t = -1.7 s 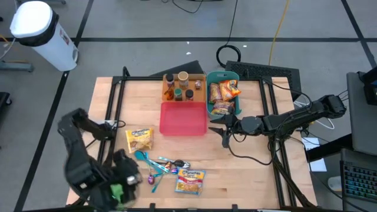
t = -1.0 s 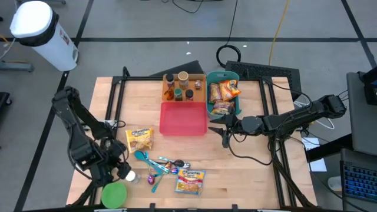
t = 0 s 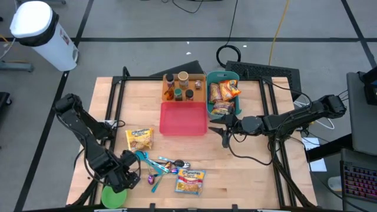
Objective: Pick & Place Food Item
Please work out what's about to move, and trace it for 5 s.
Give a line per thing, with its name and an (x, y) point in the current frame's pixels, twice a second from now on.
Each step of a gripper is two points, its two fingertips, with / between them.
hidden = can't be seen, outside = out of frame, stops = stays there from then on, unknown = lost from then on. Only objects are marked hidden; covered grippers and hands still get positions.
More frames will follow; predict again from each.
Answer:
white-capped spice jar: hidden hidden (135, 175) (139, 173) (144, 170) (157, 140) (171, 87) (181, 80) (184, 84) (184, 87) hidden
robot's left gripper: (125, 170)/(133, 178) (126, 170)/(133, 178) (131, 173)/(137, 183) (132, 172)/(138, 183) (136, 171)/(139, 178) (154, 136)/(157, 144) (167, 78)/(170, 86) (179, 76)/(181, 82) (181, 83)/(183, 89) (182, 88)/(184, 94) (182, 86)/(185, 95)

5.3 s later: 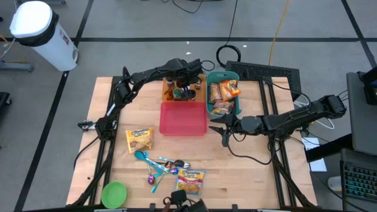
yellow ramen packet: (140, 140) (140, 140) (140, 140) (140, 140) (142, 139) (143, 138) (142, 130) (151, 118) (176, 117) (189, 127) (192, 131)
robot's left gripper: (182, 84)/(185, 95) (180, 77)/(183, 88) (173, 91)/(174, 103) (140, 117)/(144, 128) (129, 130)/(134, 140) (131, 131)/(134, 136) (134, 131)/(134, 131) (145, 115)/(145, 115) (176, 106)/(176, 106) (188, 125)/(188, 125) (189, 127)/(189, 127)
robot's right gripper: (209, 126)/(210, 121) (209, 126)/(210, 121) (209, 126)/(210, 121) (209, 127)/(211, 121) (209, 127)/(211, 121) (209, 126)/(211, 121) (209, 127)/(211, 121) (209, 126)/(210, 121) (200, 127)/(201, 121) (201, 125)/(202, 114) (190, 132)/(190, 123)

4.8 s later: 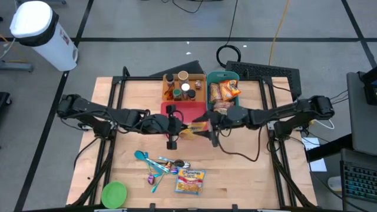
yellow ramen packet: (193, 130) (192, 131) (192, 133) (197, 119) (210, 97) (217, 86) stops
robot's left gripper: (189, 126)/(189, 126) (189, 127)/(189, 127) (190, 125)/(190, 127) (187, 115)/(187, 128) (189, 112)/(191, 126) stops
robot's right gripper: (193, 131)/(193, 121) (189, 130)/(189, 125) (189, 130)/(189, 130) (194, 124)/(194, 124) (219, 82)/(219, 82) (219, 80)/(219, 80) (215, 81)/(217, 80) (216, 85)/(224, 78) (223, 89)/(228, 85) (223, 87)/(223, 87) (223, 88)/(223, 88)

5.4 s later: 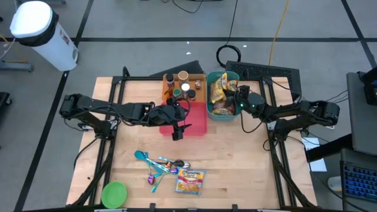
blue-edged ramen packet: (190, 181) (190, 181) (190, 181) (190, 181) (190, 181) (190, 181) (190, 181) (190, 181) (193, 164) (203, 125) (215, 103)
robot's left gripper: (190, 111)/(192, 123) (190, 111)/(192, 123) (189, 111)/(192, 123) (189, 111)/(192, 123) (187, 130)/(186, 142) (186, 161)/(182, 173) (192, 177)/(185, 188) (189, 177)/(186, 182) (192, 170)/(192, 171) (201, 124)/(201, 125) (212, 97)/(212, 97)
robot's right gripper: (223, 89)/(223, 89) (217, 90)/(217, 90) (221, 91)/(221, 91) (216, 95)/(221, 90) (215, 112)/(220, 98) (218, 135)/(222, 118) (220, 139)/(223, 122) (220, 140)/(223, 122) (220, 139)/(223, 121) (226, 127)/(232, 111) (227, 122)/(236, 107)

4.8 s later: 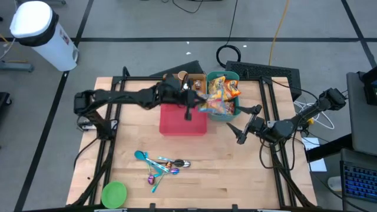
blue-edged ramen packet: (212, 104) (220, 102) (221, 106) stops
silver spoon with patterned handle: (156, 163) (156, 163) (156, 163) (156, 163) (156, 163) (156, 163) (156, 162) (157, 160) (161, 157) (164, 154) (168, 151)
teal plastic spoon: (148, 162) (148, 162) (148, 162) (148, 162) (148, 162) (148, 162) (150, 162) (153, 161) (156, 159) (159, 158) (163, 156)
silver spoon with patterned handle: (174, 162) (174, 162) (174, 162) (174, 162) (174, 162) (174, 162) (174, 162) (175, 161) (176, 158) (177, 155) (178, 153)
black spoon: (169, 163) (169, 163) (169, 163) (169, 163) (169, 163) (169, 163) (169, 163) (170, 162) (171, 159) (172, 156) (173, 154)
iridescent spoon with teal handle: (161, 177) (161, 177) (161, 177) (161, 177) (161, 177) (161, 177) (161, 177) (162, 175) (164, 173) (166, 170) (168, 169)
robot's left gripper: (208, 102)/(208, 102) (218, 100)/(218, 100) (221, 97)/(222, 103) (211, 95)/(213, 108) (174, 132)/(175, 144) (156, 152)/(157, 164) (157, 156)/(157, 168) (159, 152)/(160, 159) (161, 154)/(161, 156) (167, 154)/(167, 155) (175, 148)/(175, 150)

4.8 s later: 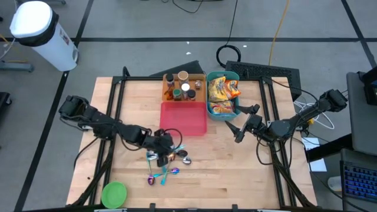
silver spoon with patterned handle: (166, 152) (172, 148) (180, 142) (181, 125) (179, 112) (180, 111) (182, 111) stops
robot's left gripper: (172, 150)/(173, 152) (180, 145)/(180, 148) (190, 137)/(190, 139) (191, 117)/(191, 119) (189, 110)/(189, 112) (186, 108)/(186, 110) (185, 105)/(185, 108) (183, 119)/(183, 129) (159, 138)/(163, 146) (154, 138)/(158, 145) (157, 137)/(159, 142)

